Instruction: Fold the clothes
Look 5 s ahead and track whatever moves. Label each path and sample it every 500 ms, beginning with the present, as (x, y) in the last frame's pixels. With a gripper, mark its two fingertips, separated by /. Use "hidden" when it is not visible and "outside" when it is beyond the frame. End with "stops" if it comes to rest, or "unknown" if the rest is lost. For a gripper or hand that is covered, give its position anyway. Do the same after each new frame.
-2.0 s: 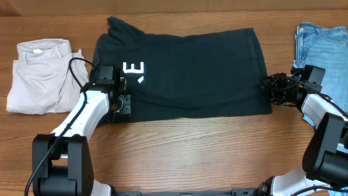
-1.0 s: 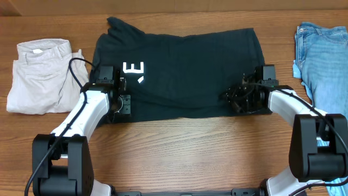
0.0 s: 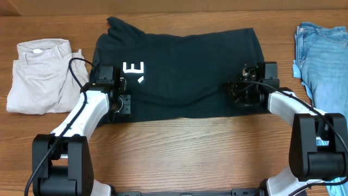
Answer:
robot's right gripper: (218, 88)/(219, 88) (204, 94)/(208, 100) (183, 102)/(189, 106) (187, 83)/(192, 89) (238, 91)/(242, 99) (255, 82)/(255, 82) (240, 84)/(240, 85) (183, 103)/(183, 103) (200, 91)/(200, 91) (168, 104)/(168, 104) (191, 83)/(191, 83)

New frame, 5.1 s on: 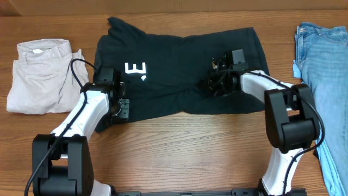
dark T-shirt with white lettering: (179, 75) (179, 75) (179, 75) (179, 75) (179, 75) (182, 76) (183, 78) (183, 78) (184, 84) (188, 99) (188, 102)
robot's left gripper: (113, 115)/(123, 115) (99, 118)/(105, 117) (95, 119)/(110, 115) (94, 123)/(114, 118) (96, 119)/(117, 114) (96, 119)/(117, 114) (104, 114)/(128, 106) (119, 119)/(121, 118) (118, 129)/(118, 129) (107, 146)/(115, 137) (95, 115)/(111, 102)
robot's right gripper: (196, 87)/(196, 87) (197, 90)/(197, 90) (231, 81)/(232, 81) (234, 78)/(237, 80) (262, 104)/(267, 111) (273, 106)/(278, 112) (264, 99)/(277, 114) (260, 107)/(271, 120) (266, 114)/(266, 114) (277, 133)/(289, 148) (276, 109)/(286, 121)

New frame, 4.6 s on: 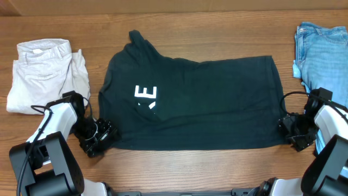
dark T-shirt with white lettering: (188, 102) (188, 102) (188, 102) (188, 102) (190, 105) (191, 107) stops
robot's left gripper: (104, 153)/(119, 136) (97, 83)/(114, 76) (119, 37)/(139, 39) (138, 40)/(138, 40) (141, 68)/(143, 68) (144, 77)/(150, 79) (134, 86)/(134, 86) (124, 95)/(138, 96) (141, 83)/(151, 86) (135, 81)/(147, 86) (144, 89)/(148, 91)
robot's right gripper: (279, 131)/(292, 147) (265, 92)/(275, 103) (255, 94)/(265, 105) (258, 93)/(269, 103) (260, 86)/(272, 95) (260, 86)/(272, 95) (260, 85)/(272, 95) (261, 83)/(273, 92) (261, 83)/(273, 93) stops

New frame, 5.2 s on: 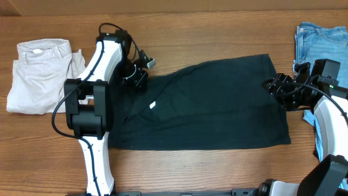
dark T-shirt with white lettering: (193, 109) (193, 109) (193, 109) (193, 109) (193, 109) (193, 108) (193, 107) (192, 107) (192, 107) (191, 111) (190, 117)
robot's left gripper: (144, 89)/(146, 90) (142, 81)/(144, 82) (142, 83)/(151, 85) (141, 78)/(150, 81) (141, 86)/(146, 88) (133, 76)/(148, 80) (144, 84)/(144, 84) (155, 74)/(155, 74) (142, 72)/(142, 72) (139, 64)/(139, 64) (132, 107)/(133, 107)
robot's right gripper: (261, 86)/(273, 95) (261, 62)/(267, 69) (262, 48)/(271, 58) (261, 51)/(271, 61) (261, 53)/(270, 63) (262, 48)/(272, 58) (263, 50)/(271, 58) (259, 51)/(270, 59) (259, 60)/(260, 60) (274, 71)/(274, 71) (291, 96)/(292, 96)

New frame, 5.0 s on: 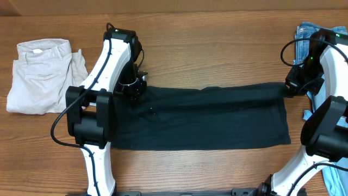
robot's left gripper: (132, 107)/(133, 107) (123, 101)/(136, 104) (108, 92)/(122, 91) (59, 94)/(82, 84) (58, 94)/(83, 83) (58, 93)/(83, 82) (58, 92)/(84, 81) (57, 91)/(84, 80) (101, 84)/(124, 81) (112, 103)/(129, 97) (109, 105)/(125, 99)
robot's right gripper: (291, 96)/(292, 96) (288, 100)/(304, 106) (218, 80)/(230, 83) (142, 97)/(154, 92) (136, 103)/(142, 98) (138, 99)/(139, 99) (127, 130)/(128, 130) (126, 144)/(128, 141) (172, 84)/(187, 83) (165, 93)/(165, 93) (146, 118)/(146, 118)

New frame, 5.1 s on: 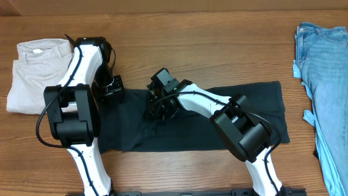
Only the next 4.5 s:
dark T-shirt with white lettering: (188, 118) (188, 118) (188, 118) (188, 118) (194, 117) (196, 117) (172, 114) stops
robot's left gripper: (111, 105)/(119, 102) (80, 120)/(88, 116) (103, 99)/(114, 93) (91, 99)/(93, 99) (93, 86)/(103, 81) (135, 103)/(135, 103) (98, 110)/(99, 110) (96, 111)/(100, 110) (92, 79)/(102, 76) (51, 56)/(89, 47)
robot's right gripper: (147, 118)/(147, 118) (147, 118)/(147, 118) (147, 118)/(147, 118) (147, 118)/(147, 118) (182, 87)/(191, 89) (241, 78)/(247, 81) (255, 85)/(261, 89) (264, 101)/(269, 105) (262, 91)/(282, 105) (246, 105)/(257, 114)

